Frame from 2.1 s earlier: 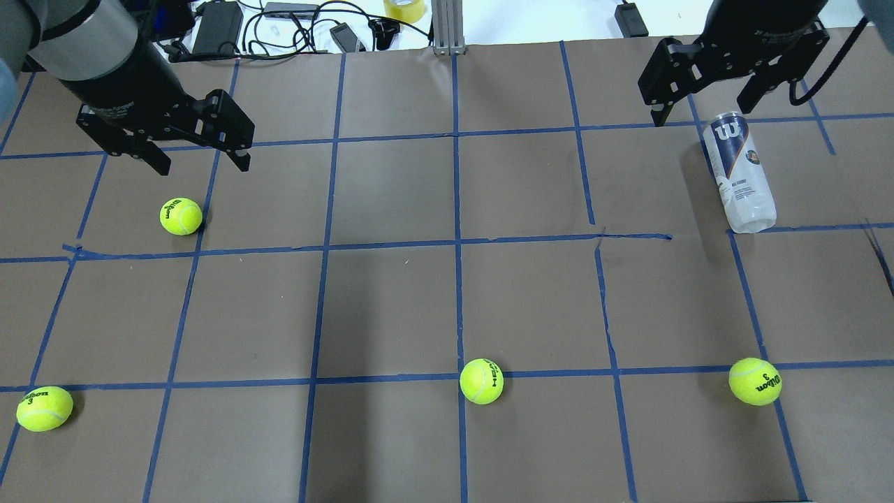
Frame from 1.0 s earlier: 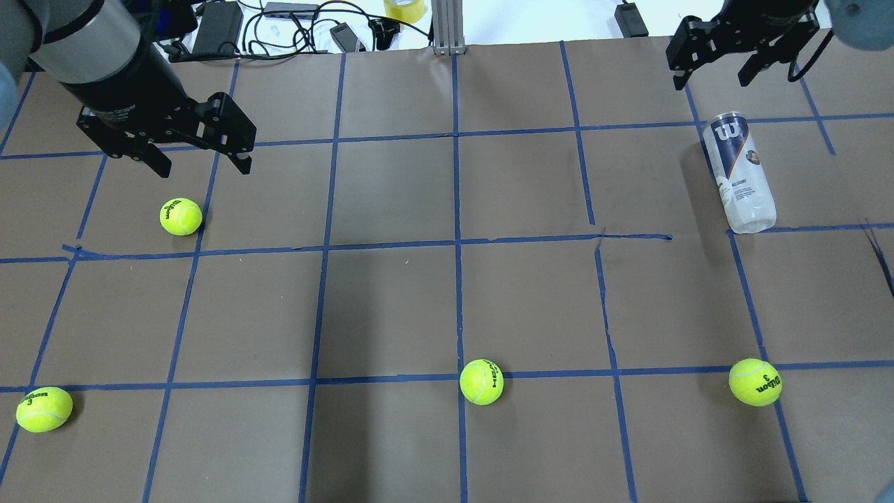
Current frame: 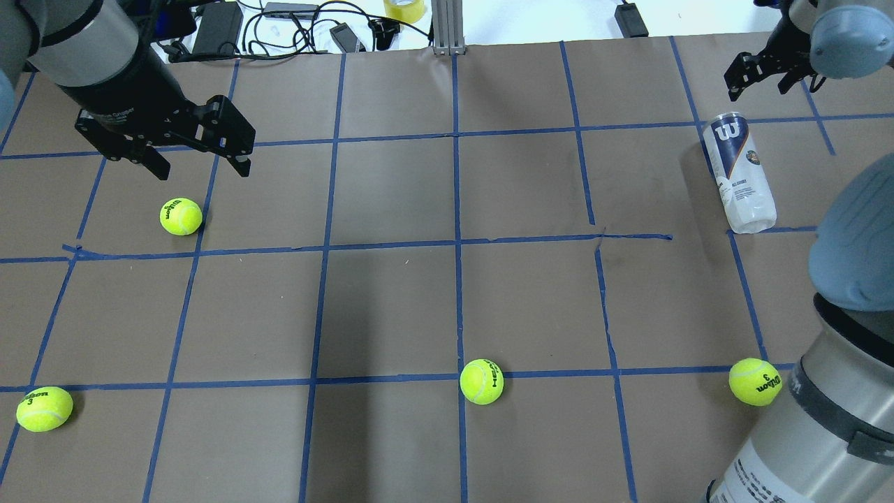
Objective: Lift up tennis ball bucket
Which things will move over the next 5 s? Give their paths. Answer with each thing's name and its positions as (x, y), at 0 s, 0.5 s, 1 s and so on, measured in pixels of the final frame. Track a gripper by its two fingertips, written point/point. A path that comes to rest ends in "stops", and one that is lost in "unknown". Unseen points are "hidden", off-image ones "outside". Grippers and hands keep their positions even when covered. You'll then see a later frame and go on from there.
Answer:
white and blue tennis ball can: (739, 172) (739, 172) (738, 174) (736, 176) (701, 164) (650, 160) (564, 177) (479, 195) (411, 207) stops
robot's left gripper: (171, 174)/(244, 170) (170, 174)/(244, 170) (171, 174)/(244, 171) (171, 174)/(245, 171) (170, 174)/(244, 171) (164, 170)/(238, 166) (133, 164)/(209, 157) (78, 162)/(154, 153) (75, 165)/(151, 157) (79, 166)/(155, 158) (95, 164)/(167, 154)
robot's right gripper: (732, 96)/(778, 90) (712, 117)/(757, 113) (705, 130)/(750, 126) (698, 134)/(738, 130) (674, 123)/(711, 116) (541, 125)/(576, 108) (417, 174)/(441, 143) (370, 214)/(376, 176) (361, 235)/(358, 197) (364, 235)/(362, 188) (414, 179)/(423, 131)

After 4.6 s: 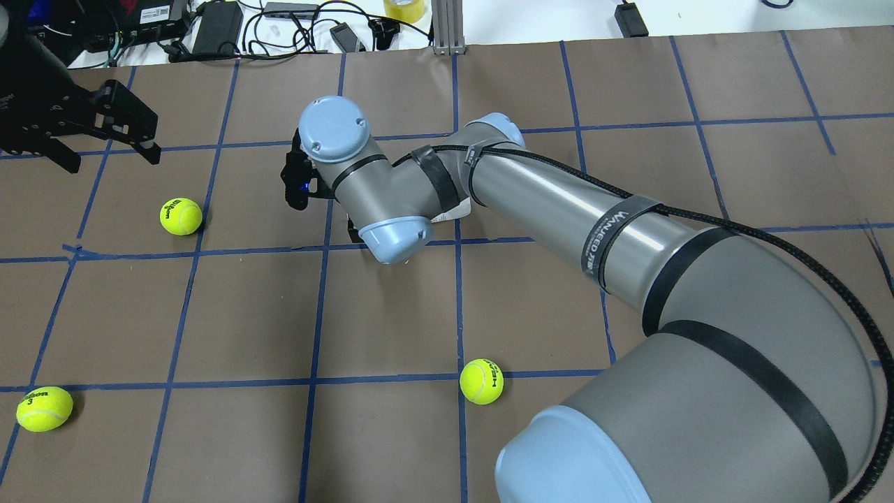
white and blue tennis ball can: (407, 203) (407, 206) (408, 208) (408, 208) (408, 208) (408, 208) (408, 208) (404, 200) (394, 174) (384, 148) (378, 147)
robot's left gripper: (80, 166)/(155, 158) (107, 161)/(176, 149) (192, 153)/(244, 130) (249, 161)/(289, 134) (300, 188)/(333, 160) (330, 209)/(363, 182) (349, 219)/(381, 193) (366, 224)/(395, 202) (378, 186)/(390, 172) (368, 116)/(370, 114) (340, 90)/(342, 89)
robot's right gripper: (366, 230)/(366, 184) (427, 169)/(440, 120) (530, 127)/(559, 82) (589, 129)/(640, 92) (598, 104)/(671, 85) (609, 91)/(687, 86) (620, 114)/(697, 112) (619, 126)/(694, 124) stops

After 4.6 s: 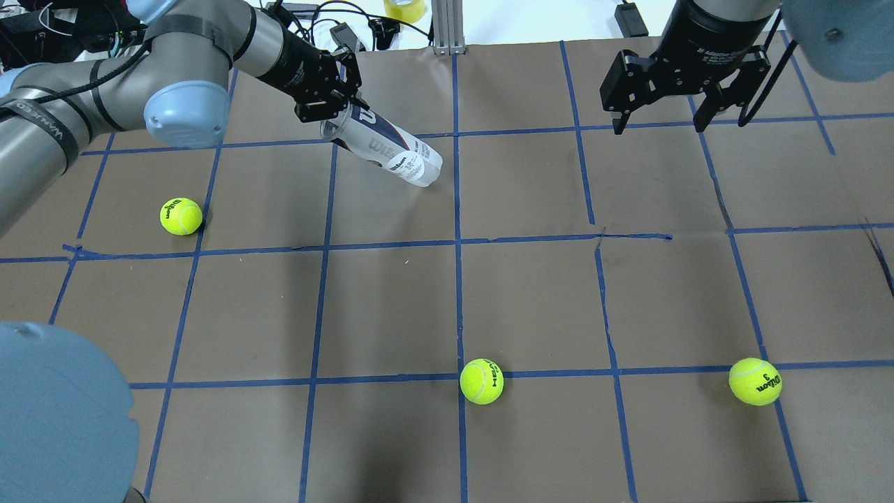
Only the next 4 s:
white and blue tennis ball can: (383, 144) (377, 148) (371, 151) (365, 155) stops
robot's left gripper: (364, 109)/(365, 108) (339, 93)/(341, 92) (361, 115)/(363, 115) (374, 124)/(376, 124) (373, 128)/(383, 129) (358, 119)/(407, 121) (303, 93)/(368, 92) (201, 113)/(269, 104) (165, 140)/(234, 133)

